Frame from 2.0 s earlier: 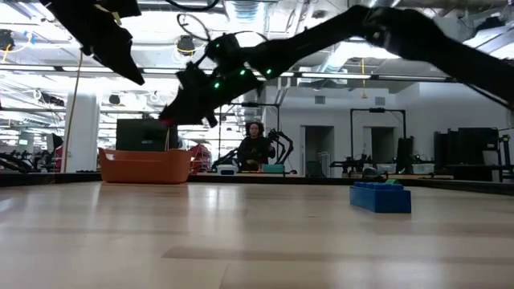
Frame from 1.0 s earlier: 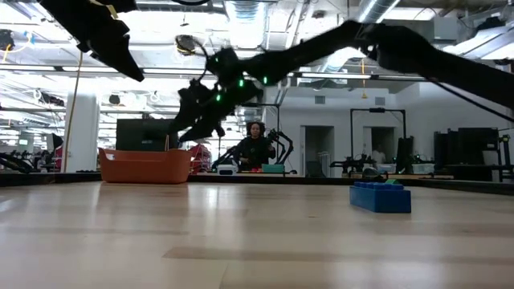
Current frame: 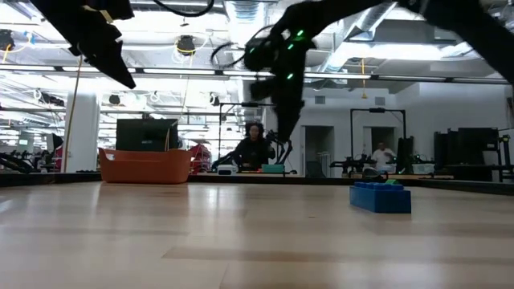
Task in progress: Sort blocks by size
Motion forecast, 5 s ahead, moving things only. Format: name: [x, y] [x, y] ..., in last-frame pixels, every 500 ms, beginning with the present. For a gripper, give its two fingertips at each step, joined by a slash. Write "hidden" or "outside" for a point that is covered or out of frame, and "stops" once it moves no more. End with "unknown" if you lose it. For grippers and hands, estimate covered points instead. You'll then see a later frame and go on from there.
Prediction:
small green block: [392, 184] [392, 184] [392, 184] [392, 184] [386, 181] [357, 168] [257, 116] [199, 109] [162, 117] [160, 136] hidden
robot's right gripper: [283, 144]/[285, 143] [354, 160]/[346, 157] [380, 175]/[377, 170] [394, 185]/[386, 182] [400, 192]/[396, 190] [367, 182]/[363, 180] [254, 117]/[255, 117] [187, 82]/[192, 87] [164, 116]/[171, 120] [163, 125]/[174, 131] [226, 107]/[221, 120]

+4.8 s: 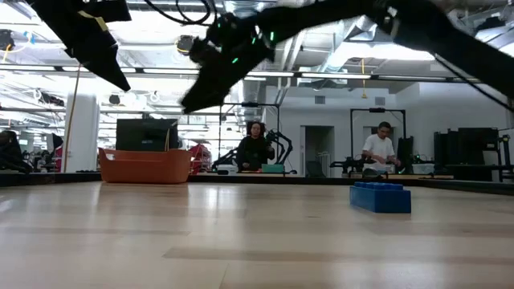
robot's left gripper: [126, 85]/[130, 89] [142, 76]/[143, 81] [139, 76]/[137, 78] [120, 79]/[112, 81] [109, 75]/[98, 76] [109, 74]/[99, 75] [108, 74]/[99, 75] [107, 74]/[98, 74] [105, 76]/[95, 75] [105, 73]/[91, 73] [122, 40]/[106, 37]
robot's right gripper: [180, 103]/[182, 110] [287, 108]/[278, 120] [310, 104]/[303, 105] [326, 118]/[323, 115] outside [362, 60]/[362, 66] [499, 144]/[488, 143] outside outside [497, 192]/[486, 189] [289, 63]/[294, 72]

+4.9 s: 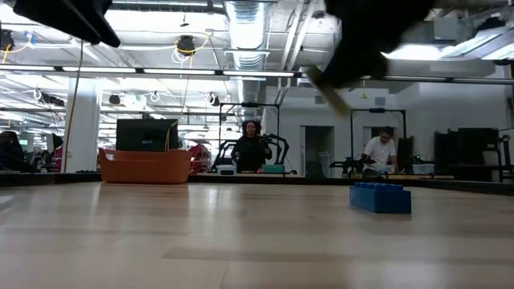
large blue block: [380, 197] [380, 197] [380, 197] [380, 197] [380, 197] [380, 197] [380, 197] [380, 197] [377, 197] [372, 197] [366, 197]
robot's left gripper: [119, 45]/[103, 42] [135, 25]/[123, 14] [150, 33]/[136, 23] outside [80, 31]/[65, 20] outside outside [7, 96]/outside [48, 92]/[26, 90] stops
robot's right gripper: [317, 88]/[321, 95] [198, 4]/[207, 14] outside outside outside [165, 31]/[181, 46] [202, 82]/[217, 94] [232, 99]/[249, 108] [327, 158]/[358, 163] [366, 169]/[402, 171] [353, 205]/[387, 201]

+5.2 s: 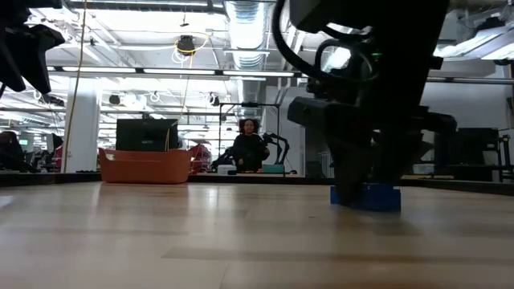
large blue block: [365, 197] [325, 187] [183, 74] [141, 22] [141, 13] [144, 12] hidden hidden hidden hidden hidden
robot's left gripper: [48, 91]/[24, 89] [48, 91]/[24, 88] [63, 27]/[15, 19] outside outside outside/[120, 1] [102, 31]/[84, 31] outside outside [67, 34]/[31, 27] [80, 29]/[49, 26]
robot's right gripper: [344, 203]/[374, 197] [322, 204]/[338, 201] [146, 53]/[164, 76] outside/[135, 26] outside/[133, 25] outside/[131, 18] [132, 4]/[147, 43] [142, 18]/[157, 53] [148, 29]/[163, 63] [344, 115]/[359, 127] outside

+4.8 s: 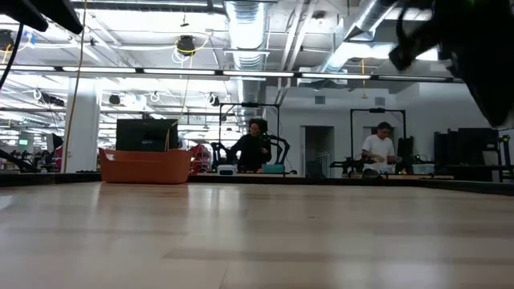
long blue block: hidden hidden hidden hidden hidden [512, 194] [512, 194] hidden [288, 88] [203, 14] hidden
robot's left gripper: [81, 29]/[49, 26] [78, 32]/[46, 29] [78, 32]/[46, 29] [78, 33]/[47, 30] [76, 35]/[44, 33] [70, 38]/[36, 34] [69, 39]/[35, 34] [70, 41]/[35, 38] [95, 19]/[69, 15] [140, 20]/[123, 8] [158, 1]/outside
robot's right gripper: [497, 126]/[490, 115] outside outside outside outside outside outside outside [247, 55]/[251, 62] outside outside

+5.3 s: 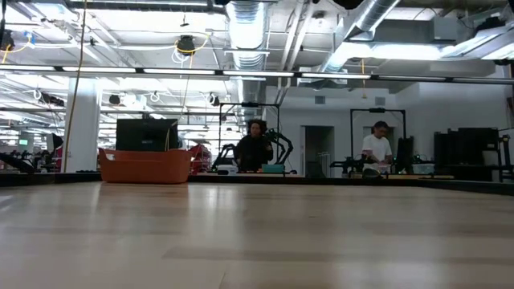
large dark blue block: hidden hidden hidden hidden hidden hidden hidden hidden [426, 127] [202, 27] [149, 2]
robot's left gripper: outside outside outside outside [45, 52]/[8, 40] [49, 55]/[6, 49] [49, 55]/[5, 48] [48, 55]/[4, 48] [63, 36]/[13, 36] outside [137, 10]/outside
robot's right gripper: outside outside [185, 15]/[205, 40] [367, 82]/[376, 103] outside outside outside outside [397, 140]/[407, 147] [180, 11]/[188, 29] outside

